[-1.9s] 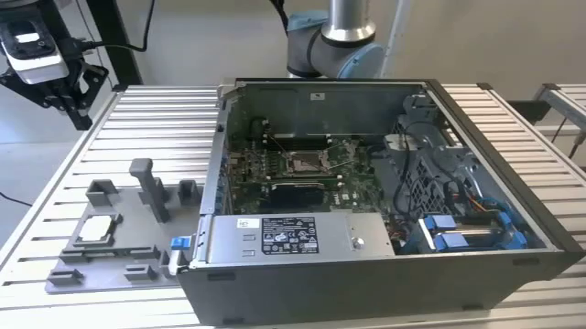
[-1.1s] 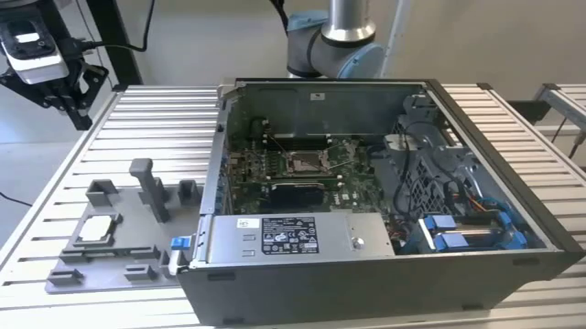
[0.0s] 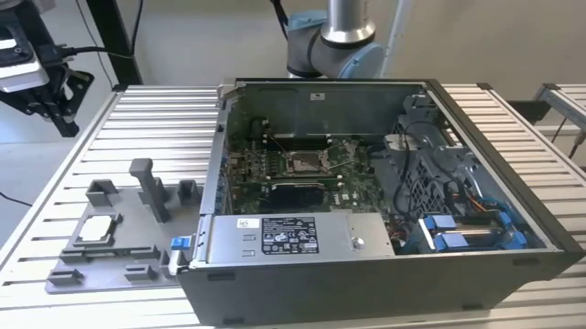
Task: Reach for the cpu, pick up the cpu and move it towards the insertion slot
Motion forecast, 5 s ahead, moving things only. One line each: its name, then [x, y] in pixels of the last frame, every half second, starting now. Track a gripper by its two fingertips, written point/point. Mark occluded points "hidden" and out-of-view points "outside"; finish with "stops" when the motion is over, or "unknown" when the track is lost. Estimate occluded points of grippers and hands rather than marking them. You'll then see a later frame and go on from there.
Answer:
gripper: [69, 129]/[69, 129] [64, 136]/[64, 136] [60, 142]/[60, 142] [60, 143]/[60, 143] [60, 143]/[60, 143] [60, 143]/[60, 143] [60, 143]/[60, 143] [89, 136]/[21, 136] [89, 136]/[21, 136] [90, 137]/[21, 137] [92, 142]/[25, 142]

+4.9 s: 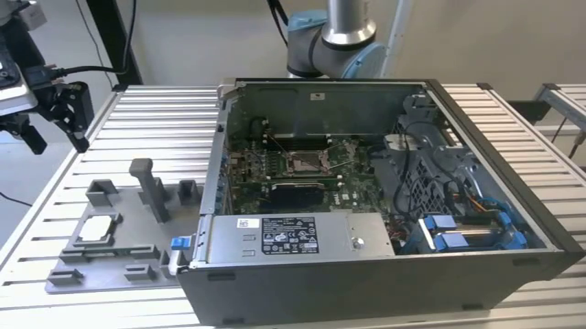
gripper: [91, 141]/[24, 141] [94, 145]/[27, 145] [96, 150]/[31, 150] [98, 154]/[34, 155] [100, 159]/[37, 159] [102, 163]/[40, 164] [104, 167]/[43, 168] [106, 171]/[46, 172] [108, 175]/[48, 176] stops

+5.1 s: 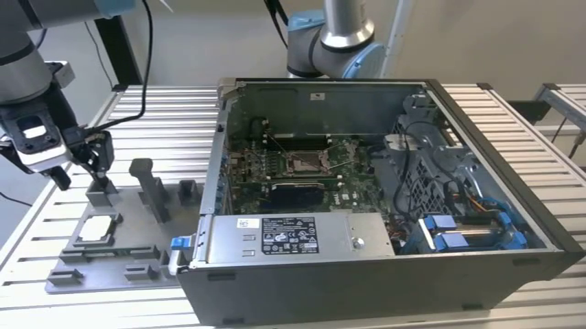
gripper: [109, 176]/[49, 177] [110, 178]/[51, 179] [110, 179]/[52, 180] [111, 182]/[53, 184] [109, 186]/[52, 188] [109, 191]/[52, 193] [109, 197]/[53, 199] [109, 203]/[53, 205] [110, 209]/[54, 211] [112, 212]/[56, 215] [113, 214]/[58, 217]

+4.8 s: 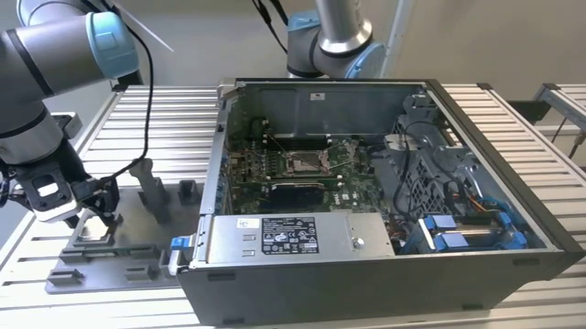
silver square CPU: [96, 228] [96, 228] [96, 228] [96, 228] [96, 228] [96, 228] [96, 228] [96, 228] [93, 224] [87, 218] [81, 211]
gripper: [112, 214]/[57, 216] [113, 215]/[58, 217] [114, 217]/[60, 220] [115, 219]/[61, 221] [115, 219]/[61, 222] [115, 219]/[61, 222] [92, 224]/[92, 224] [92, 224]/[92, 224] [91, 223]/[91, 223] [87, 217]/[87, 217] [82, 210]/[82, 210]

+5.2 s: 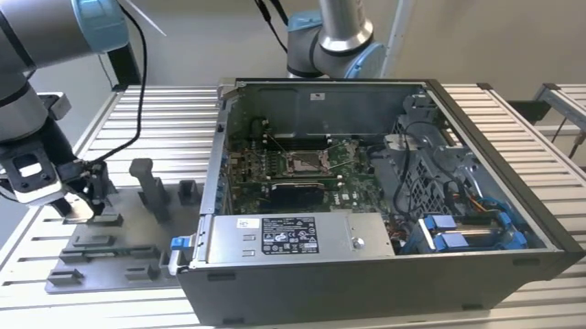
silver square CPU: [79, 208] [72, 200] [65, 193] [58, 183] [51, 174] [41, 161] [32, 150] [25, 142] [23, 139] [22, 138] [19, 135]
gripper: [80, 208]/[80, 208] [75, 200]/[75, 200] [68, 191]/[68, 191] [62, 181]/[62, 181] [55, 171]/[55, 171] [47, 160]/[47, 160] [39, 148]/[39, 148] [32, 138]/[32, 138] [31, 137]/[31, 137] stops

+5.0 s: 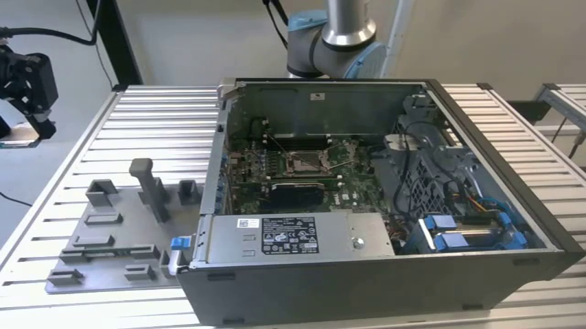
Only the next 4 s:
silver square CPU: [19, 135] [31, 135] [45, 135] [63, 134] [80, 133] [96, 133] [112, 132] [127, 132] [136, 132]
gripper: [29, 134]/[29, 134] [36, 134]/[36, 134] [52, 134]/[52, 134] [71, 134]/[71, 134] [88, 134]/[88, 134] [104, 134]/[104, 134] [120, 134]/[120, 134] [135, 134]/[135, 134] [148, 134]/[148, 134]

